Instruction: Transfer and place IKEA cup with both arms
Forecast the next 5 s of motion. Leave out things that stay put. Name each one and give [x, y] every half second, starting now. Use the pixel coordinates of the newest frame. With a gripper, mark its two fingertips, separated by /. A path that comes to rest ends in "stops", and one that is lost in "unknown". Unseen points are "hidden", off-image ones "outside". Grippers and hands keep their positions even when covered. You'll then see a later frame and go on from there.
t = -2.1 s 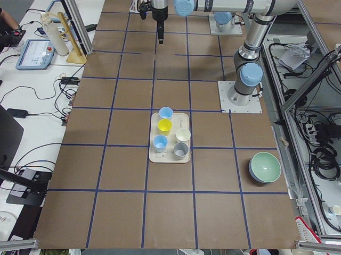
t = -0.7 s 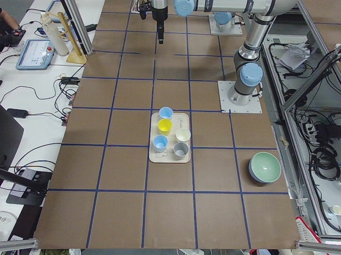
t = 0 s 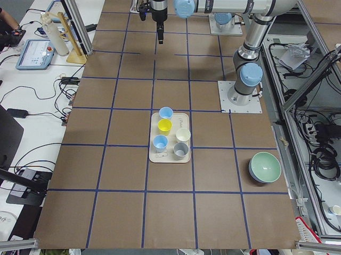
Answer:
robot's left gripper: [161, 44]/[160, 33] [160, 45]/[158, 32] [161, 48]/[158, 32] [162, 44]/[158, 28] [157, 22]/[154, 5] outside outside outside outside outside outside

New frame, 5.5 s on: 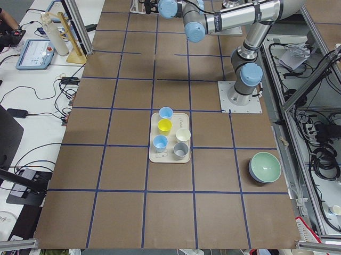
pink cup: hidden hidden [173, 78] [181, 101] [185, 114] [184, 114] [184, 115] [182, 115] stops
robot's left gripper: [161, 3]/[161, 2] [163, 41]/[163, 40] [173, 74]/[173, 74] [182, 101]/[182, 101] [185, 111]/[185, 110] [185, 110]/[185, 110] [183, 111]/[183, 111] [181, 113]/[181, 112] [180, 111]/[179, 111] [179, 113]/[179, 110] [179, 113]/[177, 102]

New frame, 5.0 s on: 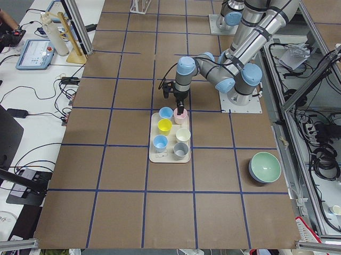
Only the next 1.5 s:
robot's left gripper: [179, 114]/[177, 102] [175, 95]/[175, 83] [171, 63]/[170, 52] [169, 47]/[168, 37]

